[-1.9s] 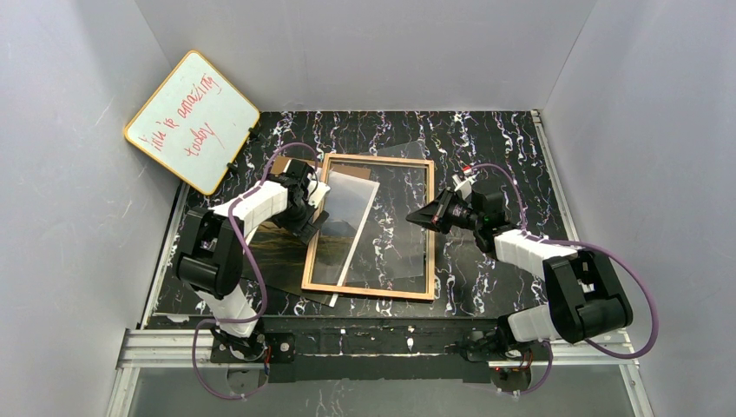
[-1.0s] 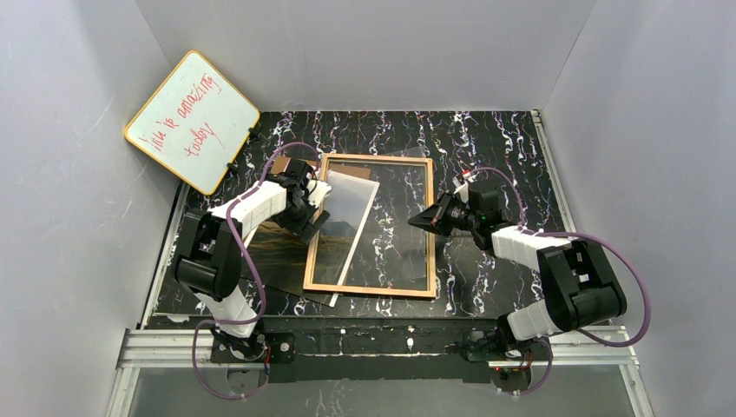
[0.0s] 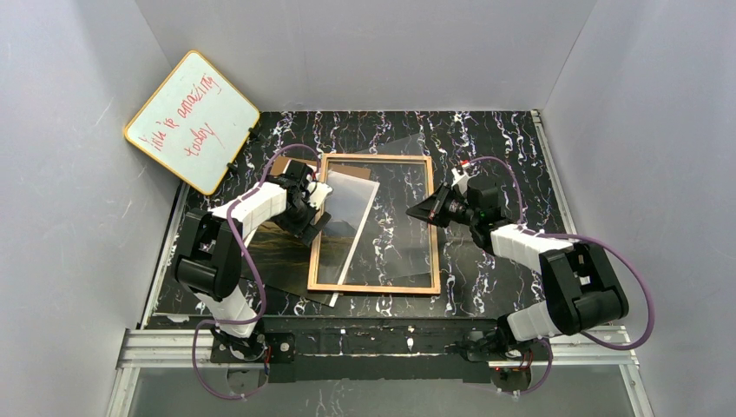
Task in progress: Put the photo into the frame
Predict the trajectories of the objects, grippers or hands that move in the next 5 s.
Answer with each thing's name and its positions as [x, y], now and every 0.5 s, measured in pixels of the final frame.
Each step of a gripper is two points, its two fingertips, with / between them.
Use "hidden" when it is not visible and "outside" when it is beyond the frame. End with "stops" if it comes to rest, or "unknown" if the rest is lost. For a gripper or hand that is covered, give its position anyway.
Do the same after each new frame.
clear glazing sheet: [375, 212] [374, 209] [368, 195] [365, 190] [371, 210] [373, 216] [374, 218] stops
robot's left gripper: [293, 232]/[312, 247] [290, 225]/[310, 236] [265, 209]/[288, 213] [254, 209]/[278, 211] [260, 217]/[282, 222] [265, 218]/[287, 224] [265, 218]/[287, 224] [266, 218]/[288, 224] [268, 219]/[289, 225] [285, 225]/[305, 234] [289, 230]/[310, 239]
robot's right gripper: [408, 210]/[408, 210] [405, 203]/[405, 203] [402, 188]/[402, 188] [398, 190]/[398, 190] [400, 210]/[400, 210] [406, 212]/[406, 212] [409, 216]/[409, 216] stops

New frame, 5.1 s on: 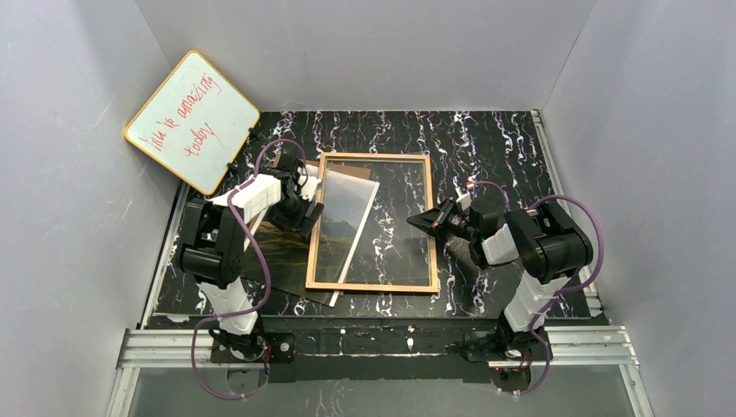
robot's right gripper: [409, 219]/[409, 219] [409, 219]/[409, 219] [408, 218]/[408, 218] [408, 219]/[408, 219] [408, 217]/[408, 217] [408, 213]/[408, 213] [407, 211]/[407, 211] [400, 203]/[411, 210] [397, 205]/[420, 213] [403, 203]/[429, 210] [408, 198]/[436, 204]

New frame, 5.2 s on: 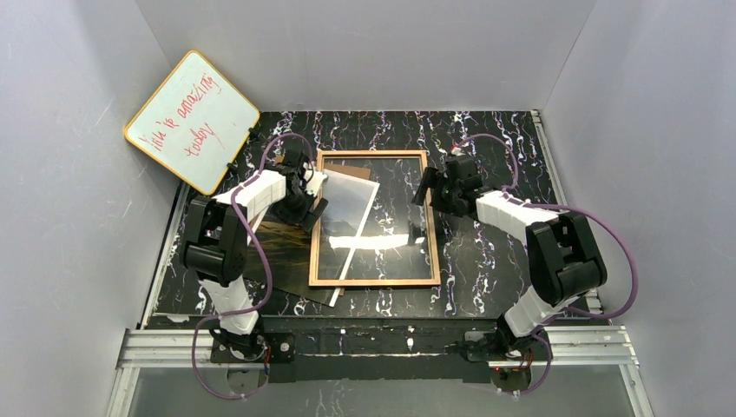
wooden picture frame: [374, 218] [389, 212] [403, 203] [408, 197] [409, 197] [413, 199] [419, 205] [420, 205] [420, 205] [416, 204] [413, 203]
clear glazing sheet: [374, 218] [389, 212] [403, 203] [408, 197] [409, 197] [413, 199] [419, 205] [420, 205] [420, 205] [416, 204] [413, 203]
brown backing board: [307, 225] [309, 224] [311, 223] [312, 222] stops
robot's left gripper: [294, 225]/[313, 236] [309, 215]/[326, 227] [329, 200]/[346, 215] [311, 198]/[329, 211] [310, 163]/[329, 174] [319, 157]/[337, 168] [332, 158]/[350, 170] [299, 160]/[319, 169] [289, 161]/[309, 169] [278, 162]/[299, 170] [277, 162]/[298, 170]
robot's right gripper: [414, 199]/[441, 208] [436, 191]/[460, 204] [458, 206]/[481, 224] [475, 196]/[496, 217] [481, 192]/[500, 213] [479, 208]/[496, 232] [491, 222]/[509, 248] [482, 204]/[503, 227] [345, 181]/[364, 183] [333, 190]/[347, 190] [333, 184]/[347, 184]

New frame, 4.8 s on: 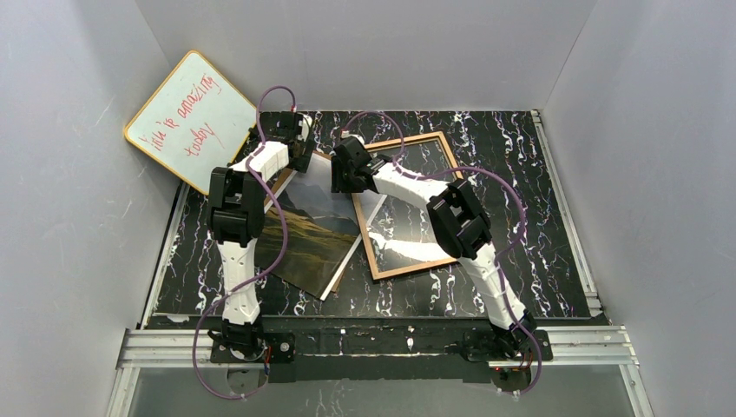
wooden picture frame: [414, 203] [413, 202] [417, 200] [429, 196] [432, 194] stops
clear glazing sheet: [414, 203] [413, 202] [417, 200] [429, 196] [432, 194] stops
landscape photo: [316, 223] [316, 223] [315, 223] [313, 223] [310, 224] [304, 227] [300, 231] stops
brown backing board: [316, 219] [316, 219] [315, 219] [313, 219] [311, 219] [305, 222] [301, 226] stops
robot's left gripper: [277, 162]/[298, 170] [277, 162]/[297, 170] [272, 164]/[292, 172] [269, 164]/[290, 173] [265, 166]/[286, 175] [256, 171]/[276, 180] [243, 176]/[267, 186] [236, 191]/[262, 204] [220, 206]/[244, 220] stops
robot's right gripper: [333, 188]/[347, 188] [332, 176]/[345, 177] [341, 167]/[354, 169] [341, 155]/[353, 158] [352, 150]/[364, 154] [355, 150]/[368, 154] [351, 170]/[373, 181] [344, 211]/[365, 221] [344, 205]/[362, 215] [349, 201]/[358, 212] [342, 196]/[348, 204]

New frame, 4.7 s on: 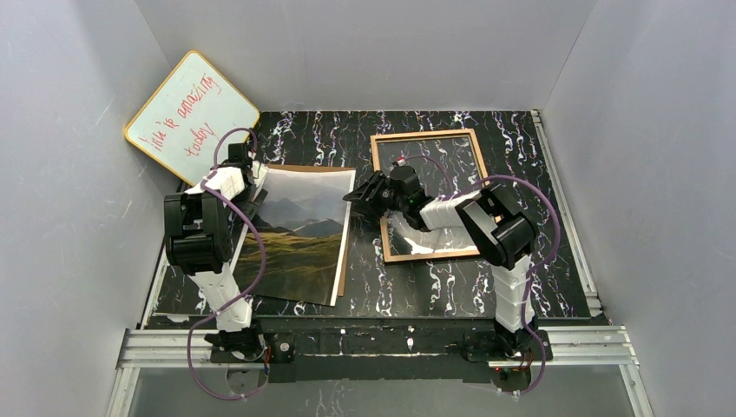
landscape photo: [296, 234] [294, 233] [300, 221] [421, 131] [476, 140] [459, 186] [449, 191] [445, 195] [443, 196] [441, 196] [437, 195]
robot's right gripper: [345, 196]/[352, 206] [334, 198]/[341, 206] [339, 193]/[339, 193] [467, 80]/[467, 80] [451, 80]/[451, 80] [422, 146]/[422, 146] [424, 146]/[424, 146] [428, 156]/[428, 156] [425, 159]/[425, 159] [415, 158]/[415, 158] [395, 160]/[419, 168]

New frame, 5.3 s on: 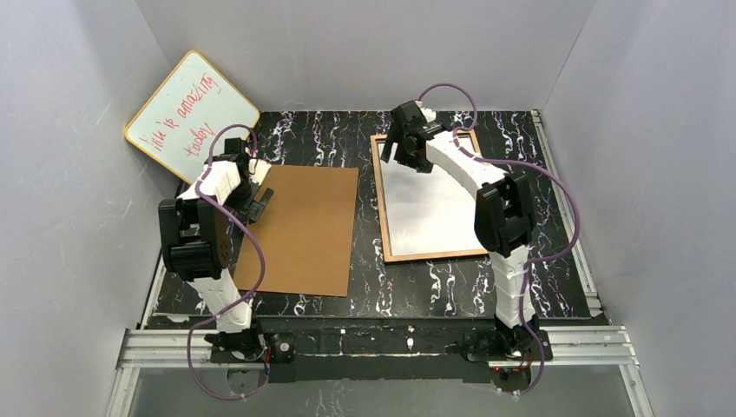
brown backing board: [301, 229] [301, 229] [301, 229] [301, 229] [301, 229] [301, 230] [300, 230] [300, 230] [300, 231] [294, 231] [283, 226]
robot's left gripper: [228, 209]/[254, 223] [228, 207]/[255, 220] [222, 203]/[249, 218] [216, 214]/[241, 231] [223, 219]/[246, 234] [226, 219]/[248, 234] [229, 219]/[251, 234] [229, 219]/[251, 233] [231, 220]/[251, 235] [226, 217]/[245, 234] [236, 214]/[255, 230]
robot's right gripper: [389, 160]/[418, 169] [417, 149]/[445, 161] [392, 163]/[422, 173] [340, 205]/[370, 212] [332, 226]/[360, 234] [328, 223]/[351, 236] [317, 205]/[337, 219] [329, 230]/[359, 237] [326, 229]/[354, 237] [320, 228]/[342, 241] [295, 206]/[305, 218]

